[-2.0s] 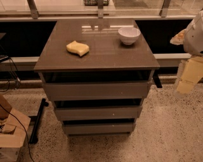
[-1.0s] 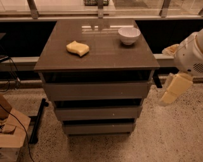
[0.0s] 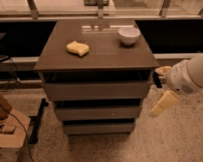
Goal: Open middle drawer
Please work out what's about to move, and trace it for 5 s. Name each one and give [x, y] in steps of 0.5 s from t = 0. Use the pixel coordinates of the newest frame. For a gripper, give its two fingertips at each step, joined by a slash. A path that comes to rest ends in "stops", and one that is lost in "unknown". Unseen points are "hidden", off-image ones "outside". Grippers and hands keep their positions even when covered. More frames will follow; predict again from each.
robot gripper: [155, 71]/[151, 116] [151, 75]/[145, 116] [150, 77]/[143, 117] [145, 84]/[135, 122] [142, 90]/[130, 124] [140, 95]/[127, 125] [138, 101]/[124, 126] [135, 104]/[122, 128] [131, 107]/[119, 132] [127, 106]/[116, 131] [123, 104]/[114, 131]

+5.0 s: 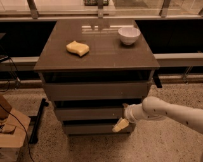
grey middle drawer: [98, 112] [98, 112] [98, 112] [98, 112] [98, 114] [98, 116] [98, 116] [98, 116] [98, 118] [98, 120] [98, 121]
robot gripper: [123, 104]/[114, 131] [122, 102]/[113, 127] [121, 100]/[112, 122] [119, 103]/[113, 118] [118, 104]/[113, 119] [118, 105]/[112, 124] [120, 103]/[112, 125] [120, 107]/[113, 131] [121, 112]/[115, 137] [122, 114]/[116, 139] [124, 119]/[117, 145]

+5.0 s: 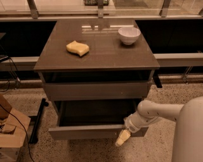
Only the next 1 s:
robot gripper: [124, 119]/[117, 145] [124, 121]/[118, 145] [124, 123]/[118, 145]

